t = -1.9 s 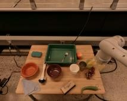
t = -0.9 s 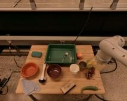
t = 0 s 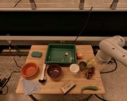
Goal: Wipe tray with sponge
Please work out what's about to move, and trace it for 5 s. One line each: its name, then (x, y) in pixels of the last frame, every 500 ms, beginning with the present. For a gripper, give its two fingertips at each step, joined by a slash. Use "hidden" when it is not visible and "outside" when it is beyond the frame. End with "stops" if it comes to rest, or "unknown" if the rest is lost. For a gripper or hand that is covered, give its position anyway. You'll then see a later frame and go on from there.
robot's right gripper: (97, 71)/(94, 60) (97, 70)/(93, 59) (82, 66)/(80, 56) (67, 65)/(66, 55) (56, 65)/(56, 55) (56, 65)/(55, 55) (54, 65)/(54, 55) (45, 63)/(46, 54) (42, 59)/(43, 51) (39, 59)/(40, 50) (37, 59)/(38, 50)

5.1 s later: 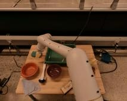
teal sponge: (37, 54) (37, 54) (37, 54) (37, 55) (37, 54) (39, 51) (44, 49) (51, 50) (54, 54) (59, 56) (62, 54)
robot's right gripper: (36, 59)/(37, 51) (36, 59)/(37, 51) (37, 59)/(38, 52) (38, 58)/(39, 53) (38, 56)/(38, 55) (39, 52)/(39, 52) (47, 50)/(47, 49) (53, 51)/(53, 50) (56, 56)/(56, 55) (61, 58)/(61, 58) (64, 57)/(64, 56)

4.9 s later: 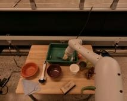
teal sponge: (62, 55) (62, 53) (59, 53) (58, 52) (60, 51) (61, 51) (58, 51) (53, 51) (55, 54) (58, 54) (61, 51)
robot's right gripper: (64, 58)/(64, 57) (64, 56)/(64, 55) (61, 53)/(61, 52) (59, 56)/(59, 56) (62, 57)/(62, 56) (64, 53)/(64, 53) (60, 51)/(60, 51) (55, 52)/(55, 52) (56, 56)/(56, 56) (60, 56)/(60, 56) (63, 53)/(63, 52)

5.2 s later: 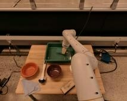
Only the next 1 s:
teal sponge: (61, 50) (58, 52) (55, 53)
robot's right gripper: (63, 52)/(63, 52) (58, 51)/(58, 51) (55, 53)/(55, 53)

